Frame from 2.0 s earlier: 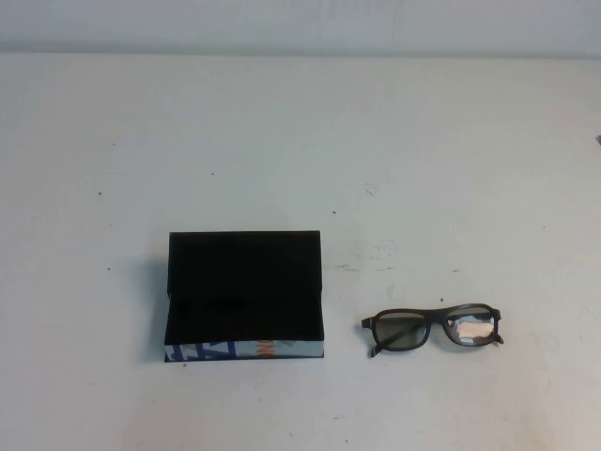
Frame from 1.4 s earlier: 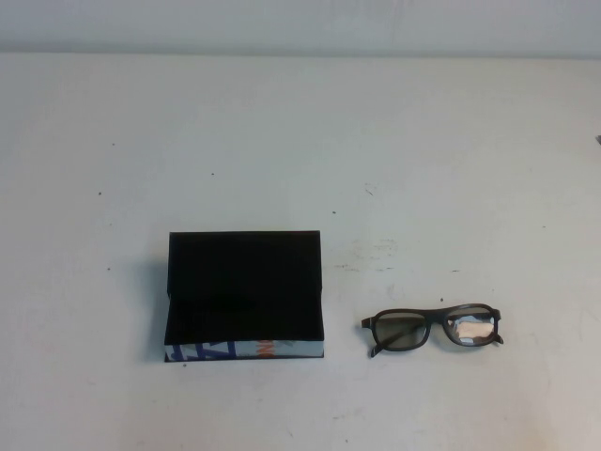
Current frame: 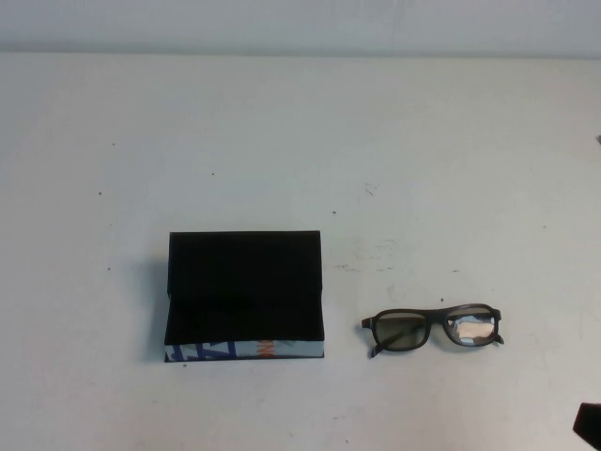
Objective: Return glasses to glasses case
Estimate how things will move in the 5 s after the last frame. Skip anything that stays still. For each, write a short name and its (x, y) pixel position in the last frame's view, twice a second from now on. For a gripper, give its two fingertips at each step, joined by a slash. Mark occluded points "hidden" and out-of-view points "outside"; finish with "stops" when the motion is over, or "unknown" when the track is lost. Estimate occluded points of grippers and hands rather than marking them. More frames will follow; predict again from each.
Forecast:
black-framed glasses: (433, 328) (433, 328) (433, 328) (433, 328) (435, 334) (436, 334) (438, 332) (448, 325) (295, 297) (252, 314) (250, 316)
robot's right gripper: (593, 418)/(593, 418) (552, 408)/(552, 408) (484, 338)/(483, 319) (448, 335)/(441, 300) (440, 335)/(433, 303) (442, 337)/(435, 306) (445, 342)/(439, 321) (452, 337)/(450, 331) (297, 298)/(294, 291) (255, 322)/(253, 316) (249, 323)/(248, 317)

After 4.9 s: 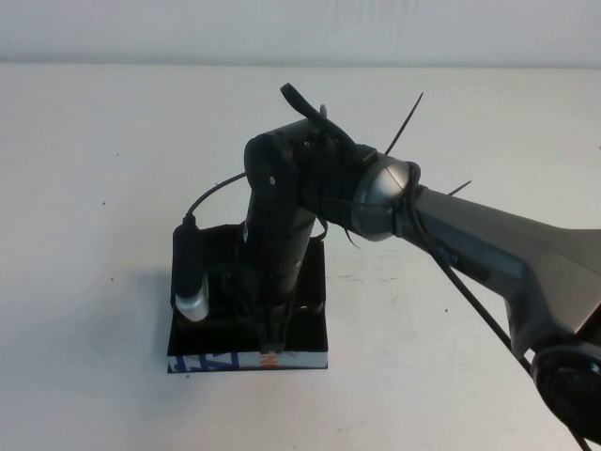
black glasses case with patterned side: (248, 306) (248, 306) (248, 306) (248, 306) (248, 306) (248, 306) (247, 306) (245, 303) (244, 302) (243, 298) (241, 292)
robot's right gripper: (251, 327)/(251, 321) (246, 326)/(245, 320) (246, 334)/(246, 328) (250, 342)/(251, 318) (250, 332)/(250, 306) (253, 317)/(253, 302) (253, 311)/(253, 307) (246, 299)/(246, 295) (243, 276)/(243, 273) (227, 252)/(227, 252) (228, 249)/(228, 249)

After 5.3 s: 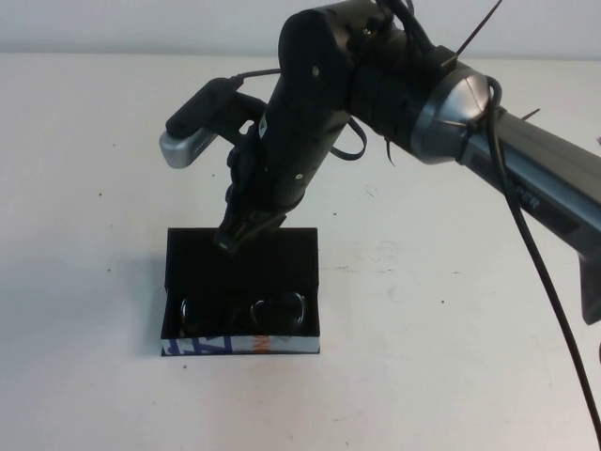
black-framed glasses: (242, 314) (242, 314) (242, 314) (242, 314) (242, 314) (242, 314) (243, 323) (244, 332) hidden hidden hidden
black glasses case with patterned side: (241, 292) (241, 292) (241, 292) (241, 292) (241, 292) (241, 292) (242, 299) (240, 313) (235, 324) stops
robot's left gripper: outside outside (146, 346)/(146, 346) (198, 345)/(198, 345) (210, 361)/(210, 361) (214, 361)/(214, 361) (214, 361)/(214, 361) (214, 361)/(214, 361) (215, 361)/(215, 361) (214, 364)/(214, 364) (212, 337)/(212, 337)
robot's right gripper: (245, 236)/(245, 236) (247, 234)/(247, 234) (251, 232)/(251, 232) (258, 210)/(258, 210) (259, 196)/(260, 196) (258, 216)/(258, 216) (262, 231)/(262, 231) (240, 246)/(240, 246) (247, 322)/(247, 322) (269, 317)/(269, 317) (272, 262)/(272, 262)

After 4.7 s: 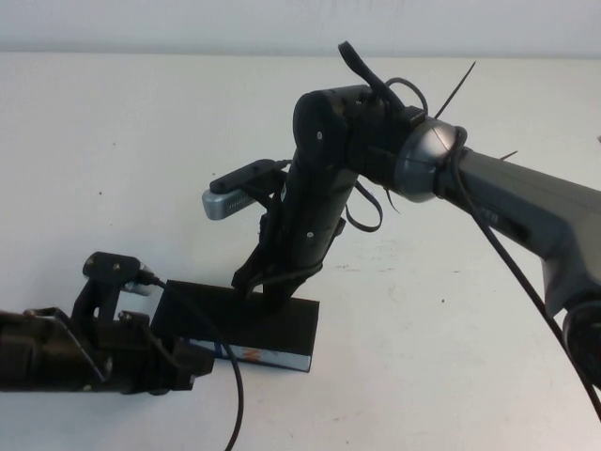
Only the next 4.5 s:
robot's left gripper: (214, 361)/(214, 361) (135, 259)/(135, 259) outside outside outside outside outside outside outside outside
robot's right gripper: (275, 305)/(275, 305) (289, 208)/(289, 208) (467, 289)/(467, 289) (527, 361)/(527, 361) (520, 394)/(520, 394) outside outside stops

